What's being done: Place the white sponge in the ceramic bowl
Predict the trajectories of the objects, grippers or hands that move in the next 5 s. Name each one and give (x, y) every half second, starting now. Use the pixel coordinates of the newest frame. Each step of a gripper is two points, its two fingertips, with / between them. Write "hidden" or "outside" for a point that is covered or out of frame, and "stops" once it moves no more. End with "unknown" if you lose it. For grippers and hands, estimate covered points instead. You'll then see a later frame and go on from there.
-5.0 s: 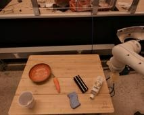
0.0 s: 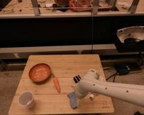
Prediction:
blue-gray sponge: (74, 100) (74, 100) (74, 100) (73, 99) (72, 97) stops
robot's right gripper: (77, 105)/(71, 89) (77, 107)/(71, 91) (77, 108)/(72, 92) (75, 106)/(71, 92) (75, 104)/(70, 90) (71, 96)/(70, 91) (69, 91)/(68, 88) (68, 94)/(65, 85) (72, 100)/(67, 84) (80, 103)/(69, 90) (86, 104)/(73, 93)

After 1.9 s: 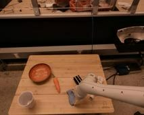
robot's right gripper: (75, 106)/(71, 91) (72, 97)/(70, 91) (69, 91)/(69, 90) (68, 93)/(66, 85) (70, 99)/(66, 83) (79, 103)/(69, 88) (86, 104)/(73, 93) (86, 101)/(72, 92) (81, 96)/(67, 89) (77, 98)/(62, 91) (75, 100)/(62, 94)

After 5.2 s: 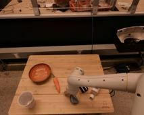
blue-gray sponge: (73, 97) (71, 96) (69, 93) (67, 88) (63, 84) (61, 81) (58, 78) (53, 74) (49, 72) (46, 71) (45, 70)
robot's right gripper: (73, 99)/(64, 95) (71, 98)/(68, 96) (69, 94)/(67, 93) (66, 90)/(65, 90) (62, 87)/(61, 87) (61, 84)/(60, 83) (57, 81)/(56, 81) (54, 78)/(53, 77) (48, 75)/(47, 75) (47, 74)/(46, 73) (46, 73)/(44, 72)

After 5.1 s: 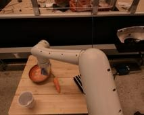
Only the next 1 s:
robot's right gripper: (46, 73)/(43, 72) (49, 74)/(38, 70) (50, 74)/(36, 70)

